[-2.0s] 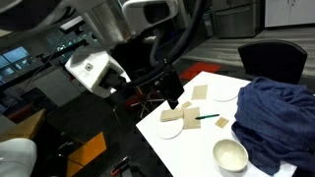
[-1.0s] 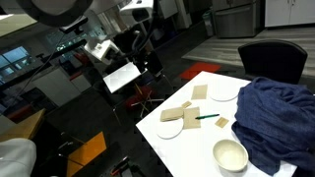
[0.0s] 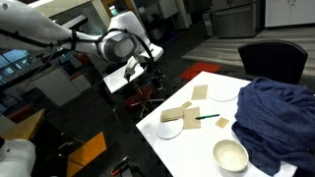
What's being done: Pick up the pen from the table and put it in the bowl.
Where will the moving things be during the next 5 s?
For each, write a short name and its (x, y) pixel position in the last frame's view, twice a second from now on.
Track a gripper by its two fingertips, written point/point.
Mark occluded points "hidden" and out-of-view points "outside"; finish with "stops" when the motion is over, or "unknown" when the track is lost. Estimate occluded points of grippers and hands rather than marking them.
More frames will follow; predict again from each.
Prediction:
gripper: (164, 90)/(162, 79) (182, 99)/(180, 87) (194, 109)/(191, 97) (198, 115)/(195, 104) (202, 118)/(199, 108) (204, 118)/(202, 107) (206, 119)/(204, 107) (207, 120)/(205, 110) (209, 120)/(207, 111) (210, 119)/(208, 113) (210, 116)/(210, 115)

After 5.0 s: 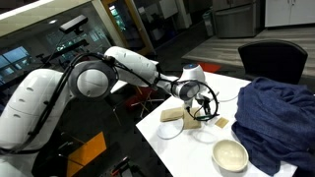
green pen: (207, 117) (206, 113) (206, 109) (208, 109) (218, 117) (225, 124) (227, 130) (229, 135) (231, 144) (233, 152) (235, 157)
gripper: (210, 116)/(210, 115) (210, 114)/(209, 113) (206, 106)/(206, 105) (210, 108)/(210, 107) (221, 115)/(221, 113) (229, 123)/(229, 122) (231, 126)/(231, 125) (234, 133)/(235, 132) (235, 144)/(236, 143) (238, 153)/(240, 151) (236, 159)/(241, 153)

